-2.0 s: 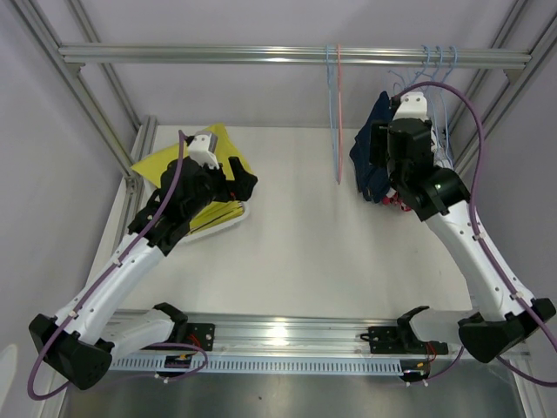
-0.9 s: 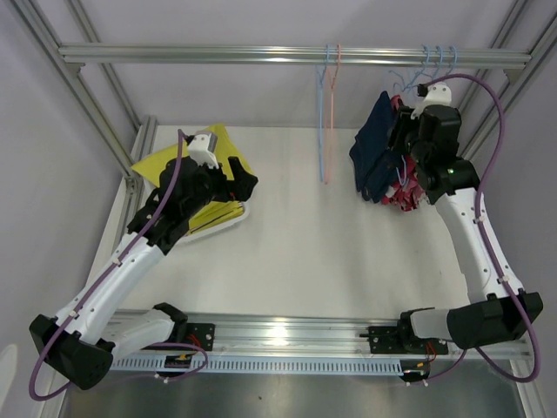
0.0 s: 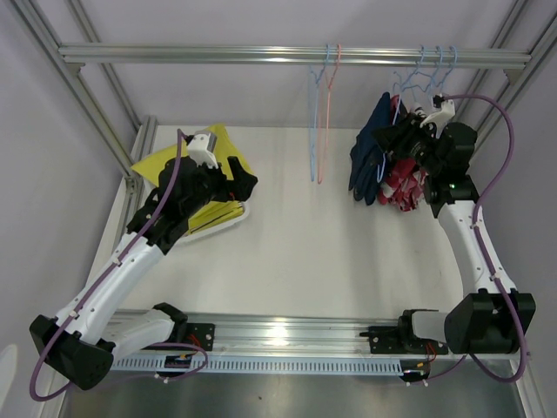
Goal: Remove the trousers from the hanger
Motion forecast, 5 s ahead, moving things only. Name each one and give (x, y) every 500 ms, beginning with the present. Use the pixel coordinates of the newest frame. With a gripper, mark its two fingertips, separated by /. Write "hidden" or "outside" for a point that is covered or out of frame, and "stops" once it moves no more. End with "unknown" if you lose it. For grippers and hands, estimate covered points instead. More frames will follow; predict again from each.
dark blue denim trousers: (371, 152) (372, 153) (370, 154) (369, 155) (370, 156) (371, 158) (375, 172) (372, 168) (378, 173) (365, 215) (360, 233)
light blue wire hanger: (394, 116) (394, 116) (392, 117) (391, 117) (393, 115) (394, 113) (390, 113) (389, 112) (390, 125) (382, 166) (380, 183)
robot's left gripper: (227, 176)/(256, 178) (227, 176)/(256, 178) (227, 176)/(256, 178) (227, 176)/(255, 178) (228, 176)/(256, 178) (228, 176)/(256, 178) (228, 176)/(256, 178) (228, 177)/(256, 178) (231, 177)/(258, 180) (266, 192)/(292, 211) (304, 226)/(330, 254)
robot's right gripper: (372, 130)/(381, 132) (373, 128)/(378, 129) (375, 125)/(375, 125) (375, 126)/(375, 126) (378, 120)/(378, 120) (378, 121)/(378, 121) (384, 120)/(384, 120) (387, 117)/(387, 117) (387, 133)/(387, 133) (377, 182)/(377, 182) (371, 188)/(371, 188)

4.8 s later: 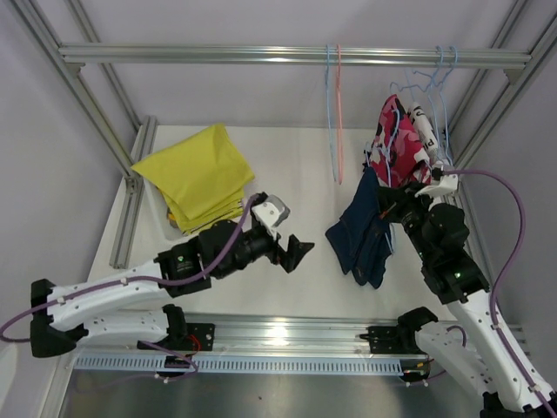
dark blue denim trousers: (360, 231) (359, 235) (359, 233) (360, 231) (360, 227) (360, 226) (357, 222) (356, 220) (358, 223) (359, 233) (343, 231)
light blue wire hanger: (382, 182) (376, 186) (377, 187) (378, 188) (378, 189) (379, 191) (382, 195) (385, 198) (386, 201) (380, 210) (372, 219)
robot's left gripper: (288, 216)/(313, 242) (322, 226)/(349, 253) (337, 209)/(366, 233) (345, 211)/(372, 234) (341, 206)/(369, 227) (343, 210)/(370, 228) (351, 213)/(369, 225) (368, 217)/(369, 218) (370, 221)/(370, 221) (368, 223)/(368, 223) (344, 216)/(344, 216)
robot's right gripper: (377, 186)/(377, 186) (365, 190)/(365, 190) (368, 191)/(368, 191) (369, 191)/(369, 191) (371, 193)/(371, 193) (370, 196)/(370, 196) (377, 199)/(377, 199) (381, 203)/(381, 203) (383, 206)/(383, 206) (376, 215)/(376, 215) (370, 225)/(370, 225)

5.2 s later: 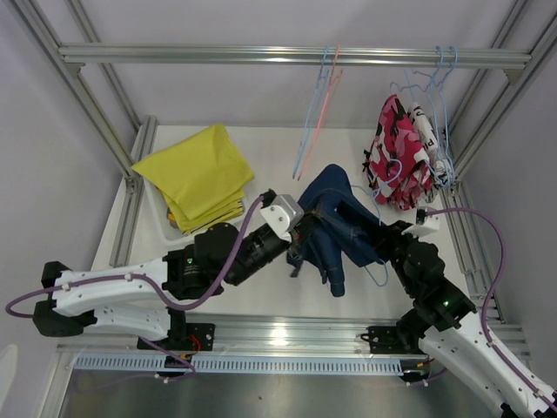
dark blue denim trousers: (335, 228) (326, 232) (256, 223) (216, 214) (193, 197) (211, 214) stops
light blue wire hanger: (369, 222) (366, 229) (359, 232) (356, 232) (353, 233) stops
robot's left gripper: (325, 209)/(325, 209) (301, 214)/(301, 214) (228, 190)/(228, 190) (166, 164)/(166, 164) (172, 134)/(172, 134) (191, 164)/(194, 162) (191, 186)/(217, 172) (187, 178)/(220, 168) (185, 220)/(218, 219) (193, 246)/(222, 244) (186, 245)/(215, 242)
robot's right gripper: (368, 225)/(368, 225) (366, 230)/(366, 230) (363, 238)/(363, 238) (362, 243)/(362, 243) (362, 245)/(362, 245) stops

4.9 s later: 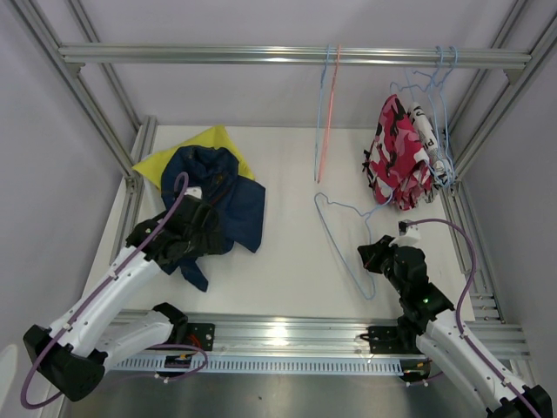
dark blue denim trousers: (210, 212) (210, 212) (210, 212) (210, 212) (208, 208) (208, 207) (209, 208) (211, 207) (211, 206) (207, 202) (207, 201)
robot's left gripper: (187, 248)/(216, 245) (177, 239)/(207, 236) (193, 247)/(201, 247) (200, 250)/(200, 250) (186, 186)/(186, 186) (165, 156)/(165, 156) (183, 176)/(183, 176) (171, 188)/(195, 181) (169, 182)/(202, 170) (208, 233)/(240, 229) (233, 254)/(265, 253)

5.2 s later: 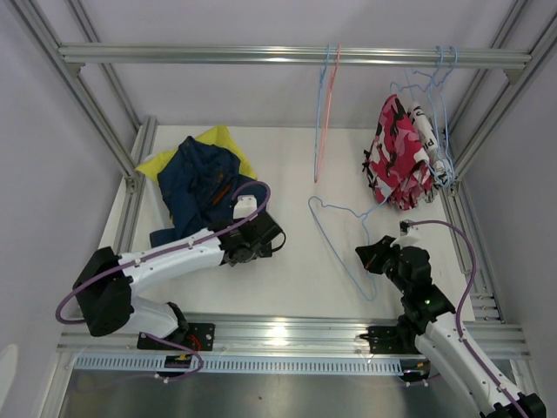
dark blue denim trousers: (207, 201) (207, 201) (207, 201) (207, 201) (207, 200) (207, 200) (207, 200) (203, 201) (199, 200) (198, 194) (196, 184)
robot's left gripper: (234, 249)/(262, 247) (241, 246)/(262, 243) (242, 245)/(249, 243) (237, 241)/(246, 238) (244, 242)/(257, 239) (255, 244)/(265, 242) (255, 242)/(255, 242) (215, 196)/(215, 196) (190, 164)/(190, 164) (191, 165)/(191, 165) (183, 150)/(183, 150)

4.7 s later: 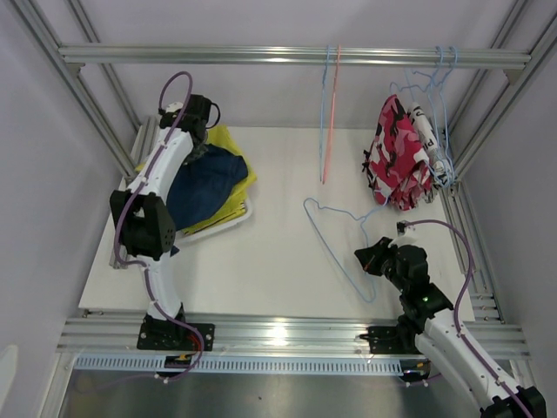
dark blue denim trousers: (196, 188) (197, 180) (196, 181) (197, 186) (199, 202) (199, 204) stops
robot's left gripper: (187, 162)/(187, 162) (186, 151)/(186, 151) (193, 165)/(193, 165) (181, 174)/(201, 167) (176, 164)/(205, 154) (177, 195)/(209, 183) (189, 221)/(219, 210) (201, 200)/(230, 190) (198, 189)/(225, 179) (199, 193)/(225, 182) (199, 182)/(229, 170)

